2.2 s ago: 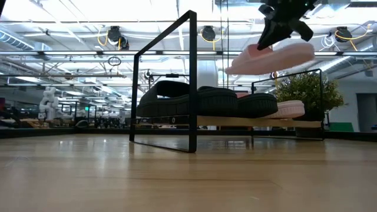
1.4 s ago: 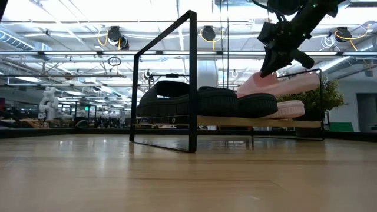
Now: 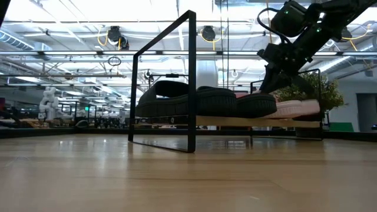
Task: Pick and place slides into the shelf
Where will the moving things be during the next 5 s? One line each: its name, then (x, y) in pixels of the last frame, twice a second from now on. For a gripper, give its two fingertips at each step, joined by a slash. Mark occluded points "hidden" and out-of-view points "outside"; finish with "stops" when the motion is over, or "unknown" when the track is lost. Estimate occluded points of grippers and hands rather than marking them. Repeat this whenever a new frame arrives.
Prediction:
robot's right gripper: (259, 93)/(259, 93) (260, 99)/(260, 99) (261, 100)/(259, 97) (262, 100)/(257, 94) (266, 95)/(260, 87) (270, 98)/(263, 90) (267, 98)/(260, 90) (262, 100)/(258, 95) (258, 99)/(258, 98) (258, 97)/(258, 97) (262, 94)/(262, 94)

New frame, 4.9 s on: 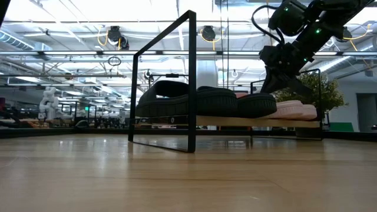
robot's right gripper: (260, 95)/(260, 95) (263, 94)/(263, 94) (262, 96)/(257, 90) (254, 102)/(251, 96) (255, 102)/(251, 98) (253, 101)/(252, 100) (251, 100)/(251, 99) (253, 100)/(253, 100) (258, 98)/(258, 98) (257, 98)/(257, 98) (260, 100)/(256, 95)

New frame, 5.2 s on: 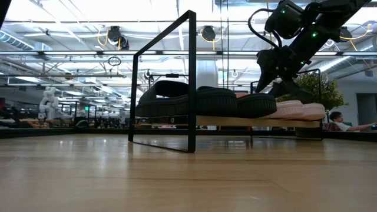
robot's right gripper: (262, 101)/(256, 92) (265, 95)/(257, 84) (264, 56)/(258, 45) (282, 22)/(282, 14) outside outside outside outside outside outside outside

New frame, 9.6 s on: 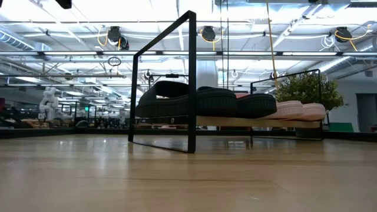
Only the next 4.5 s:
robot's left gripper: outside outside outside (67, 10)/(63, 6) (69, 20)/(65, 16) (78, 37)/(75, 34) stops
robot's right gripper: outside outside outside/(323, 2) (332, 6)/(311, 24) (330, 21)/(310, 38) (313, 46)/(299, 59) stops

